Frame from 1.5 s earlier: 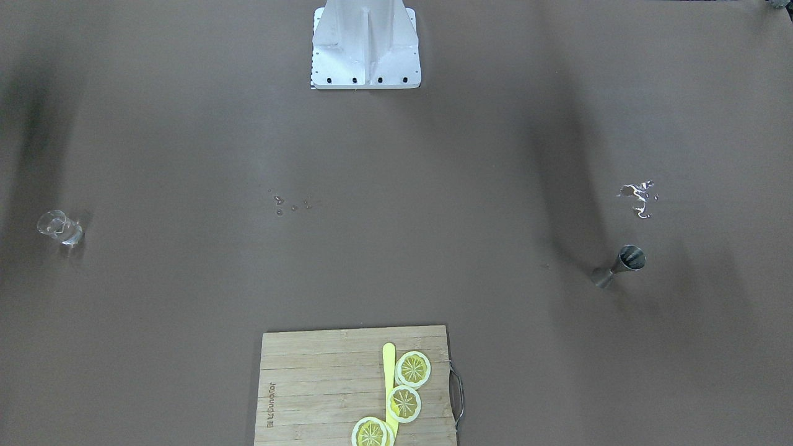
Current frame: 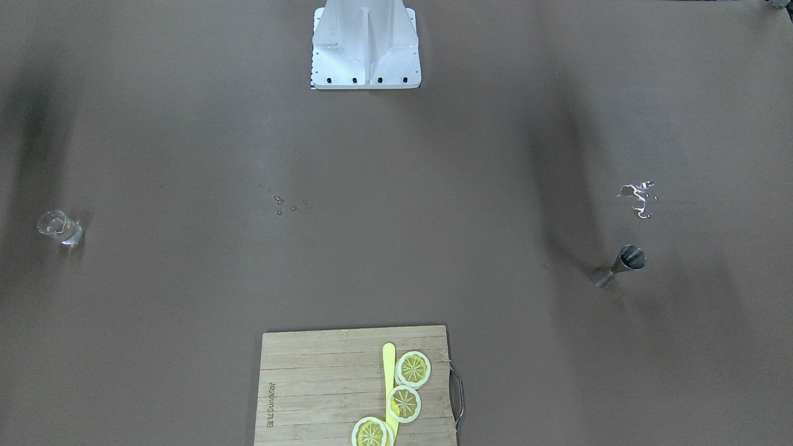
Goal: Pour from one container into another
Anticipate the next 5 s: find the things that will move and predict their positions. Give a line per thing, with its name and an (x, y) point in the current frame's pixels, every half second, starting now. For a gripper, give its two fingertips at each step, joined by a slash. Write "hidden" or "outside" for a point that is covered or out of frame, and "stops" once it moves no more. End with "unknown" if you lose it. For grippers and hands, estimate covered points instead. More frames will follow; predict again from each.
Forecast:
robot's left gripper: outside outside outside outside outside outside/(776, 212) (771, 210)/(724, 228) (734, 206)/(689, 224) (701, 224)/(655, 242) (679, 238)/(637, 256) (661, 247)/(620, 265)
robot's right gripper: outside outside outside outside outside outside outside outside outside outside (4, 164)/outside

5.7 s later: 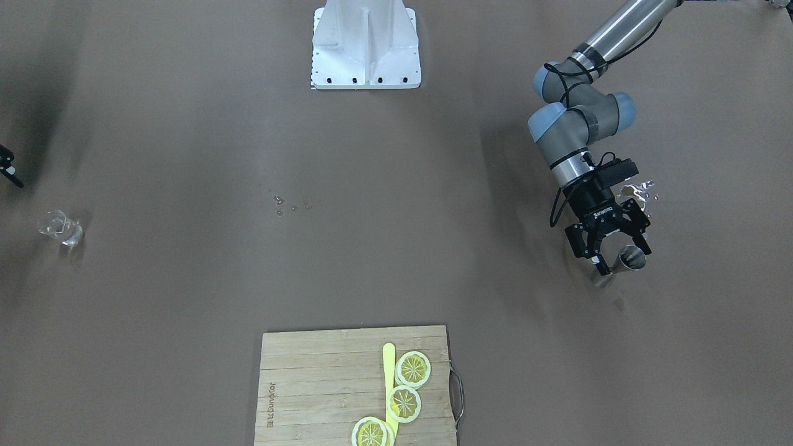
steel double-cone jigger: (619, 265) (619, 265) (619, 265) (619, 265) (619, 265) (619, 265) (619, 261) (618, 257) (601, 244) (546, 228) (479, 212)
robot's left gripper: (647, 256)/(609, 274) (644, 259)/(607, 278) (643, 262)/(608, 280) (640, 265)/(607, 282) (636, 271)/(613, 284) (633, 273)/(615, 283) (629, 276)/(620, 281) (624, 273)/(616, 277) (609, 259)/(600, 263) (558, 246)/(547, 249) (487, 232)/(475, 233)
robot's right gripper: (21, 186)/outside (42, 195)/outside (54, 196)/(11, 226) (61, 202)/(18, 232) (65, 205)/(22, 235) (72, 206)/(30, 236) (74, 210)/(33, 240) (74, 213)/(32, 242) (78, 211)/(37, 240) (79, 213)/(39, 242) (81, 216)/(45, 241)

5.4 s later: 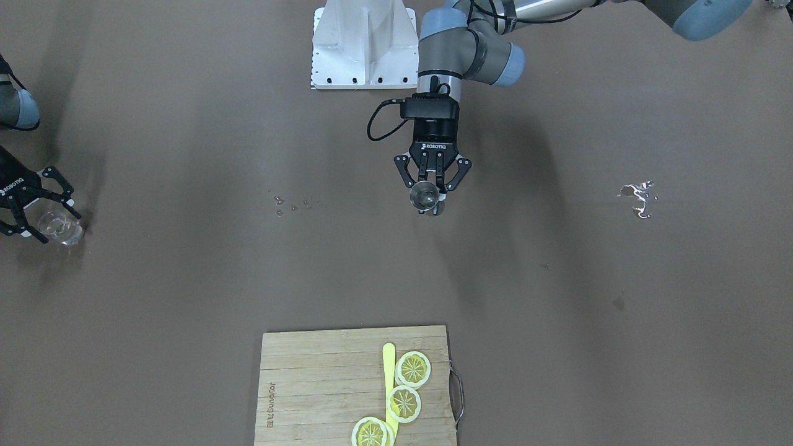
steel double-cone jigger: (428, 199) (392, 187) (356, 174) (341, 185) (331, 203) (322, 211) (313, 196) (310, 193) (308, 191) stops
small clear glass cup: (59, 228) (59, 228) (59, 228) (65, 229) (72, 231) (86, 231) (116, 229) (147, 211) (179, 192) (211, 173) (229, 164)
robot's left gripper: (437, 216)/(425, 216) (386, 196)/(377, 192) (355, 187)/(348, 181) (333, 208)/(328, 200) (326, 228)/(323, 219) (321, 230)/(319, 221) (310, 212)/(309, 203) (308, 205)/(307, 197) (305, 204)/(304, 195) stops
robot's right gripper: (80, 218)/(47, 241) (80, 220)/(49, 242) (81, 222)/(53, 242) (82, 227)/(61, 242) (91, 225)/(71, 242) (104, 232)/(83, 250) (138, 230)/(116, 250) (159, 210)/(137, 230) (180, 186)/(160, 207) (225, 171)/(207, 191) (250, 163)/(233, 183)

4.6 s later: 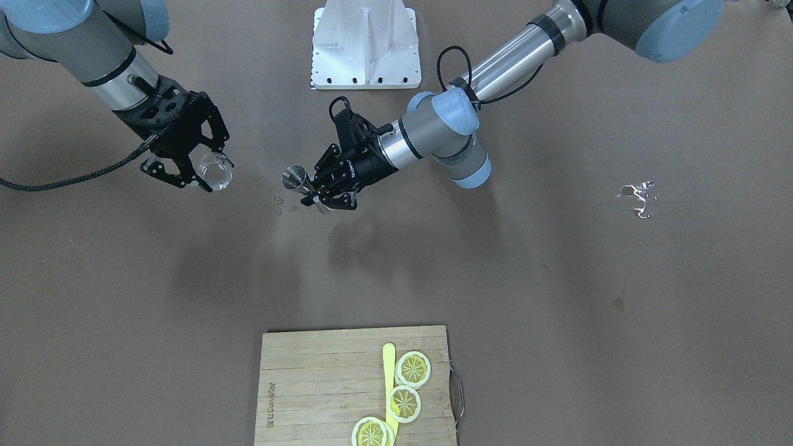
small clear glass cup: (214, 171) (231, 164) (247, 156) (255, 154) (261, 154) (264, 158) (266, 157) (268, 155) stops
robot's right gripper: (229, 170)/(211, 190) (251, 162)/(234, 183) (258, 157)/(242, 177) (267, 153)/(253, 174) (266, 153)/(253, 174) (267, 157)/(253, 177) (270, 154)/(256, 175) (269, 152)/(256, 173) stops

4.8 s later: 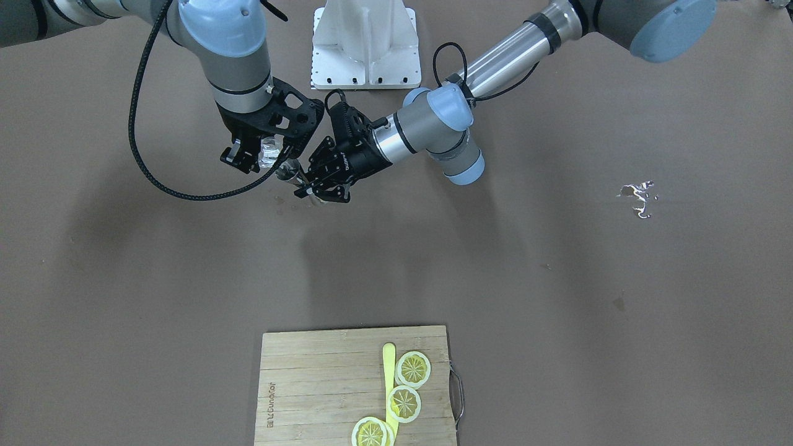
steel double-cone jigger: (301, 181) (301, 180) (300, 179) (300, 178) (300, 178) (300, 178) (299, 177) (308, 171) (318, 163) (334, 156) (382, 150)
small clear glass cup: (273, 154) (274, 152) (276, 151) (277, 150) (276, 152) (273, 155) (254, 147) (206, 155) (155, 165) (107, 175) (76, 187)
robot's left gripper: (297, 194)/(296, 185) (296, 193)/(295, 184) (296, 192)/(295, 184) (296, 192)/(295, 183) (296, 191)/(295, 182) (296, 191)/(295, 183) (296, 191)/(295, 182) (289, 183)/(288, 174) (291, 175)/(290, 166) (328, 173)/(326, 164) (380, 171)/(376, 162)
robot's right gripper: (269, 148)/(256, 170) (269, 146)/(256, 168) (269, 144)/(256, 165) (270, 143)/(257, 164) (269, 142)/(256, 164) (270, 149)/(257, 170) (256, 146)/(244, 167) (215, 147)/(200, 168) (168, 158)/(145, 177) (128, 177)/(103, 194) (92, 191)/(65, 208)

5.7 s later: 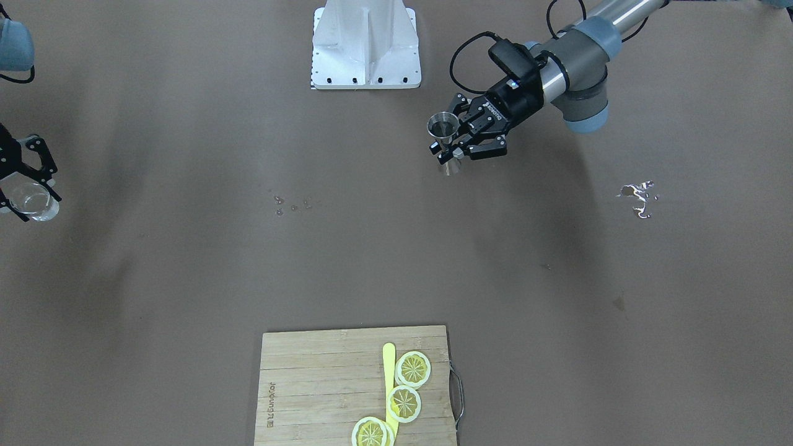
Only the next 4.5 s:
steel double-cone jigger: (446, 141) (503, 161) (560, 181) (595, 199) (615, 215) (641, 227) (660, 239) (671, 248) (679, 254) (687, 259)
small clear glass cup: (33, 202) (22, 208) (11, 214) (4, 219) (3, 223) (7, 226) (15, 229) (26, 231) (33, 232) (40, 234)
robot's left gripper: (462, 162)/(454, 154) (517, 178)/(505, 172) (566, 201)/(552, 197) (594, 223)/(581, 222) (614, 236)/(602, 236) (643, 246)/(632, 249) (667, 253)/(657, 257) (678, 265)/(669, 270) (689, 272)/(681, 277) (694, 272)/(687, 277)
robot's right gripper: (49, 207)/(22, 224) (37, 209)/(11, 226) (29, 212)/(4, 229) (20, 215)/outside (12, 219)/outside (18, 221)/outside (34, 223)/(10, 240) (48, 228)/(26, 245) (56, 228)/(34, 245) (60, 231)/(39, 248)

